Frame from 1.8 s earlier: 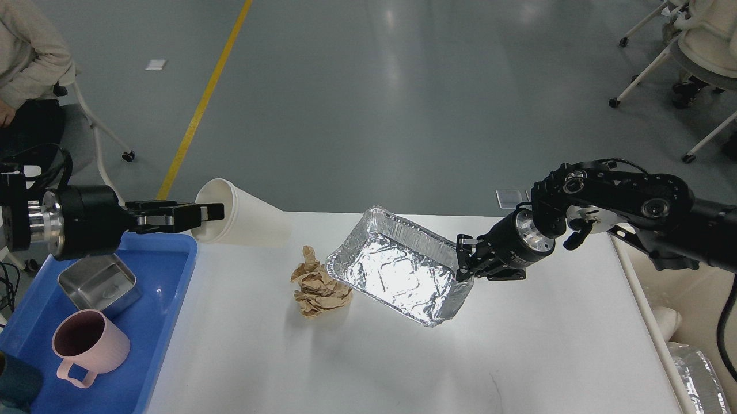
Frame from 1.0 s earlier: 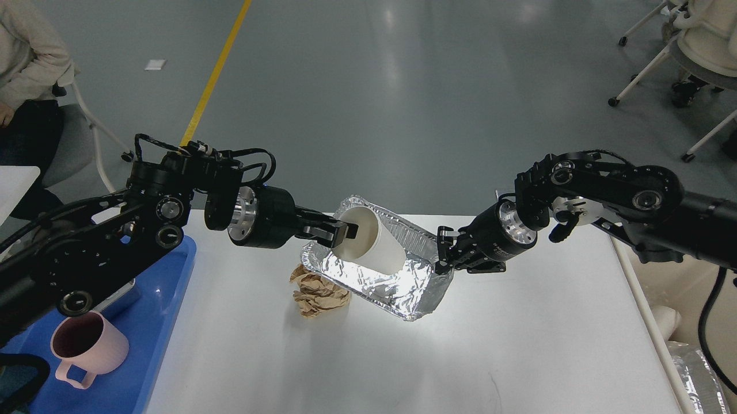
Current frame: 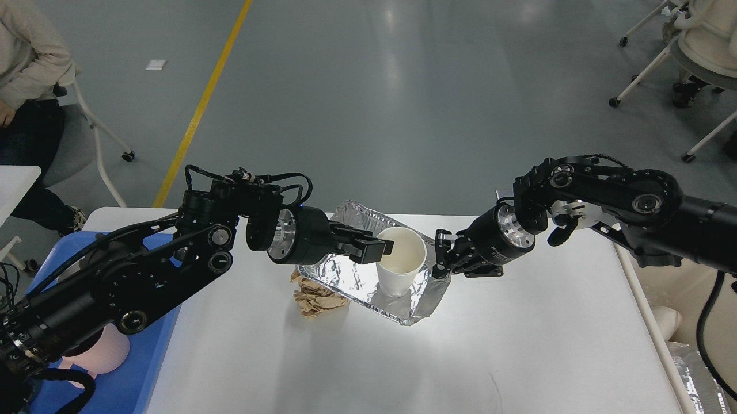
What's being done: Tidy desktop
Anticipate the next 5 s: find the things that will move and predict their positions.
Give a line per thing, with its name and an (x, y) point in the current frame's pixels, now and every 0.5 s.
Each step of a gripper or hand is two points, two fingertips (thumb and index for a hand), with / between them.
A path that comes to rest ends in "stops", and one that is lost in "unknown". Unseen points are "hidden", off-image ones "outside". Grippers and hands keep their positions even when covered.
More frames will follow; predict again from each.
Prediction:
white paper cup: (400, 260) (406, 274) (401, 270) (401, 269) (402, 267) (406, 265) (410, 264) (415, 261) (417, 260) (419, 257) (424, 254)
aluminium foil tray: (375, 263) (381, 275) (376, 273) (375, 271) (377, 269) (380, 267) (384, 265) (387, 262) (389, 260) (391, 257) (395, 254)
crumpled brown paper: (319, 287) (318, 287) (319, 286) (319, 286) (319, 286) (319, 286) (319, 286) (334, 283) (351, 282) (357, 280) (357, 276)
hand on the left: (9, 117)/(1, 127) (7, 118)/(1, 127) (9, 117)/(1, 127) (9, 117)/(1, 127) (9, 117)/(1, 127) (9, 117)/(1, 127) (9, 117)/(1, 127) (9, 117)/(1, 127) (9, 117)/(1, 127) (9, 117)/(1, 127) (9, 96)/(10, 111)
robot's left gripper: (394, 241)/(372, 232) (370, 213)/(345, 206) (182, 202)/(154, 202) (147, 305)/(119, 310) (143, 301)/(115, 306) (256, 271)/(227, 271) (304, 277)/(272, 277) (334, 274)/(307, 276) (362, 294)/(337, 292) (354, 300)/(347, 299) (348, 298)/(348, 298)
robot's right gripper: (432, 273)/(432, 273) (438, 288)/(438, 288) (432, 286)/(432, 286) (430, 284)/(430, 284) (432, 284)/(432, 284) (433, 282)/(433, 282) (441, 279)/(441, 279) (440, 279)/(440, 279) (444, 277)/(444, 277) (447, 273)/(447, 273) (449, 271)/(449, 271)

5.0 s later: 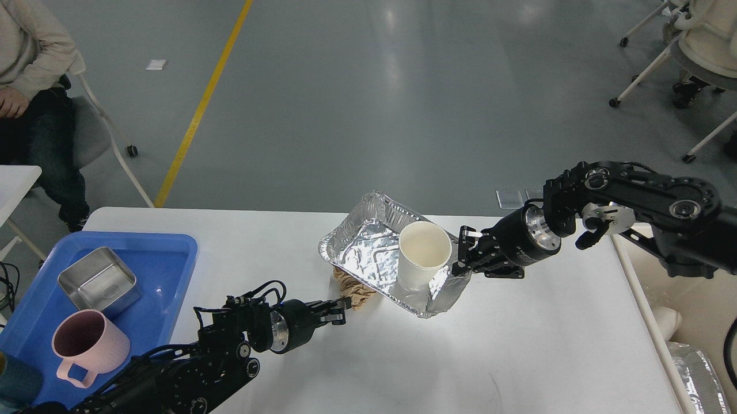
white paper cup: (424, 254) (425, 255) (420, 256) (423, 255) (420, 255) (423, 255) (428, 252) (431, 252) (525, 220) (676, 250) (705, 365)
aluminium foil tray: (395, 254) (396, 255) (393, 256) (395, 255) (393, 255) (395, 255) (400, 251) (405, 250) (502, 212) (665, 237) hidden
crumpled brown paper: (357, 276) (348, 266) (265, 272) (208, 207) (211, 44) (302, 118) (379, 217) (382, 228) (483, 188) (647, 208) (704, 330)
hand on the left: (9, 95)/(10, 110) (17, 95)/(26, 108) outside (18, 101)/(14, 115) (38, 107)/(33, 120) stops
hand on the right: (7, 98)/(3, 114) (57, 72)/(59, 85) (73, 71)/(76, 86) (91, 72)/(93, 87) (97, 72)/(99, 87) (93, 71)/(97, 86) (89, 69)/(91, 84) (88, 69)/(90, 84) (89, 70)/(91, 85) (91, 76)/(97, 93) (85, 78)/(94, 94)
robot's left gripper: (348, 298)/(348, 298) (343, 286)/(343, 286) (251, 298)/(251, 298) (193, 238)/(193, 238) (212, 73)/(212, 73) (308, 170)/(308, 170) (363, 243)/(338, 233) (340, 183)/(311, 187) (171, 94)/(198, 140) (165, 153)/(210, 184) (171, 169)/(215, 198)
robot's right gripper: (450, 271)/(450, 271) (452, 271)/(452, 271) (449, 271)/(449, 271) (451, 271)/(451, 271) (449, 271)/(449, 271) (450, 271)/(450, 271) (454, 269)/(454, 269) (461, 265)/(461, 265) (555, 241)/(555, 241) (722, 288)/(722, 288) outside

